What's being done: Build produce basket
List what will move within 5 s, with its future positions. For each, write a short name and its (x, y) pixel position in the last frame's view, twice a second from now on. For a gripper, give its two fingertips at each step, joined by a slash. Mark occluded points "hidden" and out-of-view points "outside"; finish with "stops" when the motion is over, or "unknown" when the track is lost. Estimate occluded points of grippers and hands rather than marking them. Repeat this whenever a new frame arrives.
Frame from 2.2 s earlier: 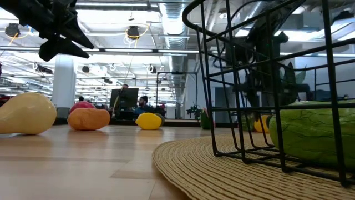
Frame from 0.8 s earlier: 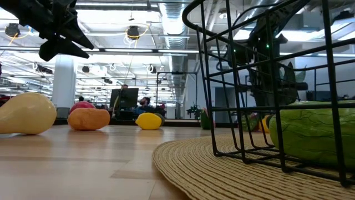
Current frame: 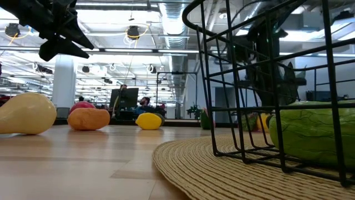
yellow bell pepper: (267, 122) (257, 91) (293, 71) (329, 50) (330, 48) (309, 59) (312, 77) (324, 94) (326, 99) stops
robot's right gripper: (265, 113)/(265, 113) (259, 80)/(259, 80) outside outside (315, 32)/(315, 32) (301, 39)/(301, 39) (314, 68)/(314, 68) (310, 68)/(315, 69) (302, 53)/(308, 56) (279, 13)/(284, 17) (260, 3)/(264, 7)

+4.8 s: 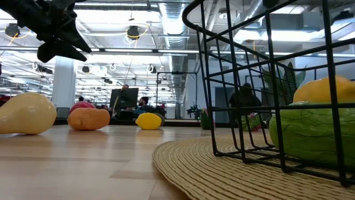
robot's left gripper: (87, 61)/(90, 54) (89, 57)/(93, 51) (102, 42)/(106, 35) (126, 29)/(129, 24) (101, 41)/(106, 38) (101, 42)/(106, 39) (100, 43)/(106, 39) (100, 43)/(106, 39) (101, 43)/(105, 40) (95, 47)/(97, 45) (95, 47)/(96, 46)
robot's right gripper: (266, 9)/(270, 12) (259, 1)/(262, 4) (254, 15)/(257, 18) (253, 20)/(255, 22) (270, 40)/(274, 41) (266, 76)/(274, 76) (259, 105)/(267, 103) (238, 103)/(249, 103) (221, 98)/(234, 101) (240, 101)/(256, 102) (244, 116)/(260, 115)

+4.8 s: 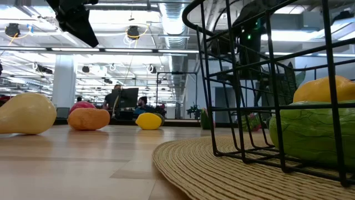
purple grape bunch: (250, 122) (251, 122) (250, 123) (236, 115) (225, 100) (218, 43) (222, 6) (304, 29) (352, 46) (351, 54) (350, 63)
robot's right gripper: (240, 105)/(255, 105) (245, 125)/(261, 123) (248, 125)/(259, 124) (249, 124)/(249, 124) (231, 92)/(231, 92) (223, 31)/(223, 31) outside outside outside outside outside

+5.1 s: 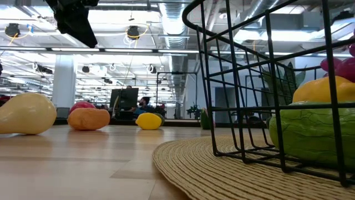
yellow bell pepper: (326, 99) (326, 99) (322, 101) (314, 106) (310, 108) stops
purple grape bunch: (349, 65) (349, 65) (349, 71) (352, 84) (353, 90) (353, 92) (353, 95) (354, 98) (354, 100) stops
robot's left gripper: (94, 48)/(96, 45) (94, 48)/(95, 45) (94, 48)/(95, 45) (94, 48)/(95, 45) (94, 48)/(96, 45) (94, 48)/(96, 45) (94, 48)/(96, 45) (94, 48)/(96, 45) (94, 48)/(96, 45) (93, 48)/(96, 47) (75, 30)/(79, 30)
robot's right gripper: outside outside outside outside outside outside outside outside outside/(291, 17) outside outside

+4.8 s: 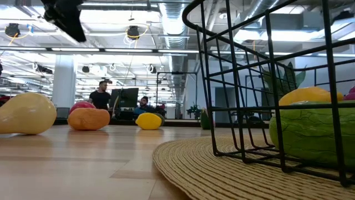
robot's left gripper: (80, 41)/(83, 41) (59, 41)/(65, 40) (43, 66)/(55, 66) (54, 87)/(67, 87) (68, 94)/(79, 94) (74, 102)/(85, 103) (72, 106)/(83, 107) stops
robot's right gripper: outside outside outside outside outside outside outside outside outside/(244, 1) (241, 4)/(249, 5) (241, 4)/(249, 6)

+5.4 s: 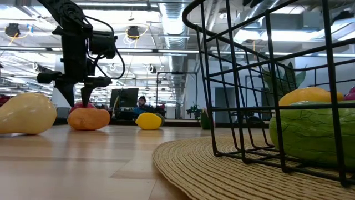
robot's left gripper: (73, 108)/(83, 109) (71, 110)/(82, 111) (73, 110)/(83, 111) (73, 110)/(83, 111) (71, 111)/(82, 111) (71, 111)/(81, 112) (73, 112)/(80, 112) (71, 115)/(82, 116) stops

